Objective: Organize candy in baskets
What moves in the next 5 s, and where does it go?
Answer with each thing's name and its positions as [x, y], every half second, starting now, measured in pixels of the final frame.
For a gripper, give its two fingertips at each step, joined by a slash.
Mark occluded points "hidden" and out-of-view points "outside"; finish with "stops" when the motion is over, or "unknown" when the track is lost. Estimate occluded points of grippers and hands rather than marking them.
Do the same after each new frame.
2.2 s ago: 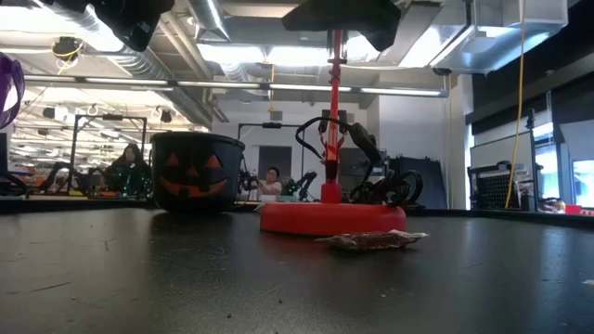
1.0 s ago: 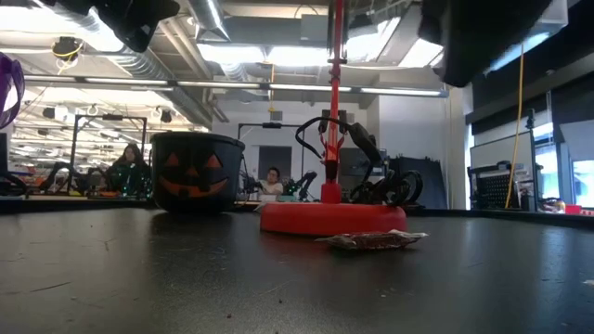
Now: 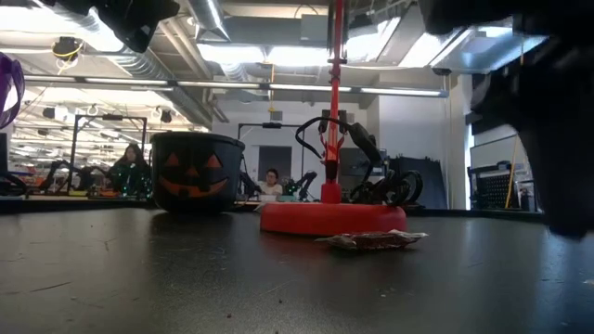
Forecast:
brown wrapped chocolate bar: [590, 282] [588, 270] [583, 274] [478, 232] [124, 253] [124, 253] [122, 253] [110, 254] [102, 255] [158, 203] [157, 230]
right gripper: [579, 238]/[554, 229] [590, 268]/[562, 261] [581, 274]/[567, 266] [412, 212]/[403, 206] [218, 63]/[226, 69] [187, 163]/[205, 166] [154, 209]/[186, 212] [184, 257]/[195, 243] [178, 250]/[186, 242] [174, 144]/[182, 146] [176, 122]/[184, 126]

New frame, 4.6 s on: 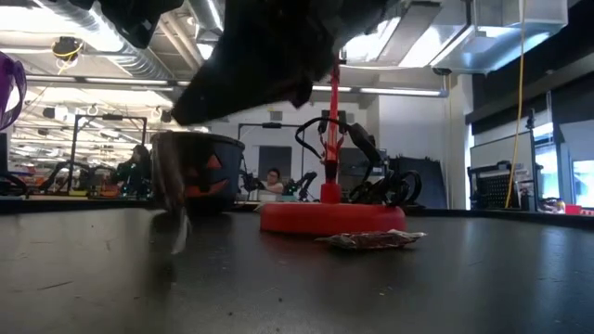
brown wrapped chocolate bar: [173, 190] [153, 239] [153, 239] [184, 216] [198, 197] [182, 144] [177, 129] [183, 136] [182, 136] [177, 130] [173, 124]
left gripper: [184, 3]/[178, 1] [183, 6]/[177, 5] [183, 6]/[177, 5] [182, 6]/[177, 5] [183, 6]/[177, 5] [184, 24]/[177, 21] [187, 66]/[179, 62] [192, 91]/[183, 86] [192, 114]/[180, 105] [186, 123]/[174, 114] [181, 115]/[173, 110]
right gripper: [174, 118]/[181, 122] [176, 122]/[185, 127] [115, 212]/[167, 225] [151, 230]/[200, 227] [185, 239]/[205, 236] [167, 161]/[181, 163] [161, 139]/[174, 142] [167, 148]/[180, 152] [177, 143]/[189, 145] [177, 133]/[189, 134] [168, 128]/[186, 130]

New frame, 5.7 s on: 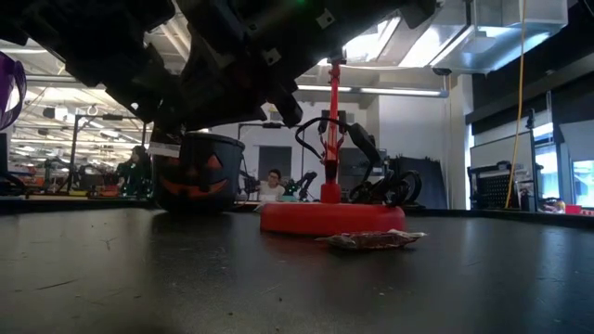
brown wrapped chocolate bar: [169, 118] [165, 127] [160, 137] [164, 118] [173, 76] [184, 63] [192, 99] hidden hidden hidden hidden
left gripper: [178, 102]/[173, 100] [176, 109]/[171, 106] [174, 115]/[169, 111] [177, 96]/[172, 93] [181, 61]/[176, 59] [189, 53]/[184, 53] [199, 93]/[195, 93] [215, 93]/[201, 96] [234, 53]/[205, 60] [249, 20]/[209, 32] outside
right gripper: [158, 124]/[186, 128] [203, 86]/[226, 95] [249, 49]/[267, 62] [287, 26]/[299, 34] [325, 10]/[330, 25] [335, 5]/[344, 32] [331, 7]/[343, 36] [331, 12]/[342, 39] [330, 18]/[341, 45] stops

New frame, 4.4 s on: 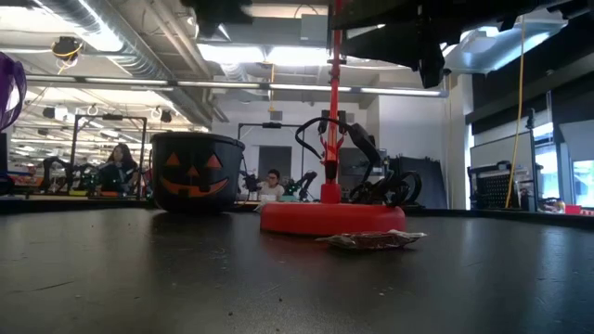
brown wrapped chocolate bar: [372, 240] [372, 240] [372, 240] [372, 240] [372, 240] [372, 240] [372, 240] [372, 240] [372, 240] [364, 241] [359, 242]
left gripper: [249, 20]/[209, 32] outside outside outside [148, 1]/[139, 0] stops
right gripper: [329, 23]/[341, 49] [329, 21]/[340, 49] [329, 19]/[340, 49] [329, 18]/[340, 46] [326, 18]/[341, 28] [294, 9]/[313, 29] [300, 87]/[303, 103] [343, 209]/[344, 194] [374, 242]/[371, 227] [365, 237]/[360, 229] [308, 176]/[304, 167]

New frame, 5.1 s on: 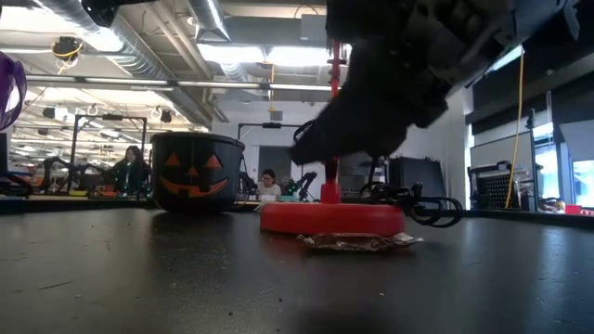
brown wrapped chocolate bar: [358, 242] [358, 242] [356, 242] [344, 239] [319, 239] [284, 235] [246, 231] [216, 228] stops
left gripper: [152, 1]/[143, 0] [159, 5]/[151, 1] [165, 7]/[158, 2] [165, 7]/[158, 2] [165, 7]/[158, 2] [167, 17]/[160, 5] [170, 29]/[164, 10] [170, 47]/[163, 22] [161, 84]/[152, 58] stops
right gripper: [294, 161]/[291, 151] [326, 194]/[326, 182] [356, 226]/[357, 212] [369, 247]/[363, 237] [346, 244]/[341, 235] [302, 190]/[303, 185] [254, 124]/[260, 123] [209, 98]/[225, 100] [190, 212]/[223, 209] [195, 223]/[225, 219] [204, 214]/[217, 213]

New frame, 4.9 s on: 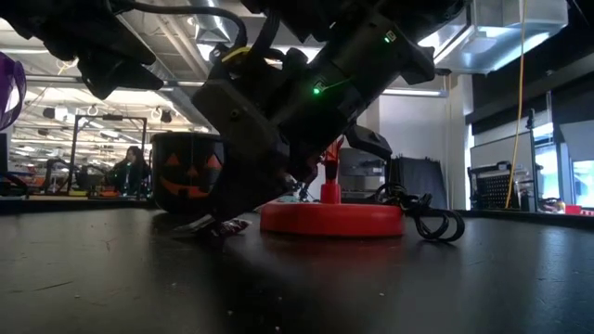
red desk lamp: [336, 167] [333, 158] [329, 151] [310, 153] [251, 155] [213, 165] [212, 176] stops
right gripper: [206, 223]/[219, 221] [195, 181]/[207, 182] [186, 150]/[199, 153] [185, 170]/[209, 172] [196, 217]/[228, 213] [196, 215]/[231, 212] [185, 173]/[223, 174] [199, 162]/[228, 164] [219, 161]/[237, 162] [215, 221]/[239, 215] [200, 239]/[234, 229]

